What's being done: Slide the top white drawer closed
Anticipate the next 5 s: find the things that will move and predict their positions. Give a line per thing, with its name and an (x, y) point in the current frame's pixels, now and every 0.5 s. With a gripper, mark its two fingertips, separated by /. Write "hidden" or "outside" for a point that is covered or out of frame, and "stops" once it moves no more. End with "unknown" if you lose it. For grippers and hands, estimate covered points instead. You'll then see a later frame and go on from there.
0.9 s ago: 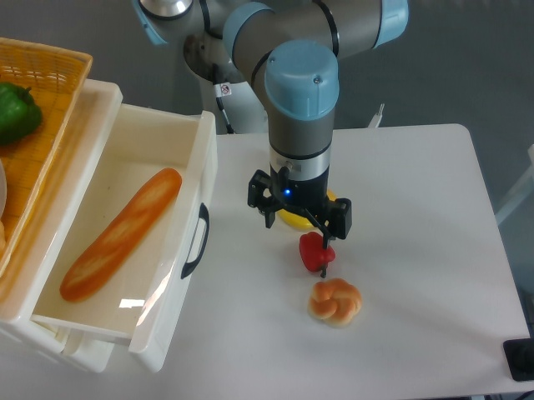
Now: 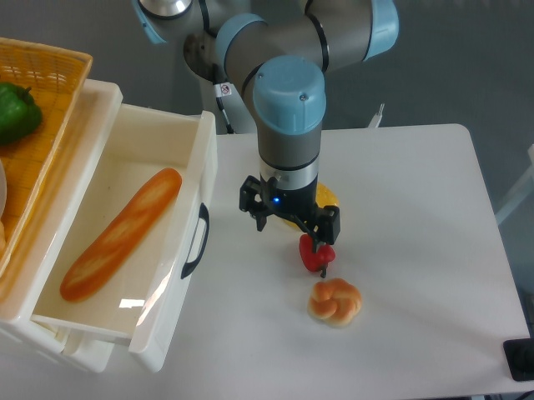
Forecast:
white drawer with black handle: (130, 232) (130, 232) (130, 232) (130, 232) (130, 232) (130, 232) (130, 232) (127, 231) (118, 230) (106, 228) (94, 226)
baguette: (122, 234) (122, 234) (122, 234) (122, 234) (122, 234) (122, 234) (122, 234) (119, 234) (110, 233) (99, 231) (87, 228)
gripper: (316, 247)/(265, 228) (307, 249)/(256, 232) (301, 252)/(253, 236) (302, 259)/(254, 247) (286, 270)/(239, 258) (276, 270)/(230, 258) (272, 270)/(226, 257) (264, 268)/(218, 255) (258, 267)/(211, 253) (246, 267)/(200, 252) (234, 267)/(188, 250)

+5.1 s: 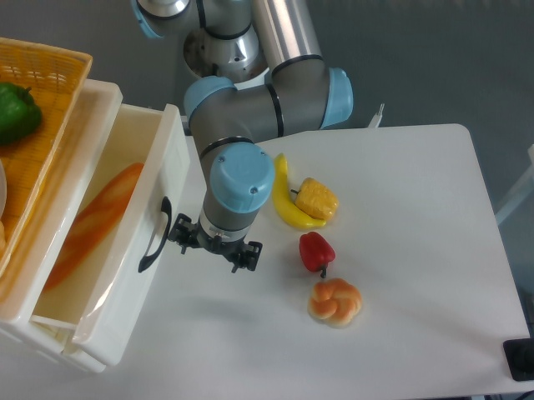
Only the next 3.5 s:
white drawer with black handle: (93, 226) (79, 223) (65, 220) (54, 218) stops
gripper: (232, 267)/(185, 250) (214, 268)/(168, 248) (201, 267)/(156, 246) (191, 266)/(146, 245) (191, 267)/(145, 245) (210, 269)/(163, 249) (293, 260)/(248, 236) (363, 237)/(320, 210)

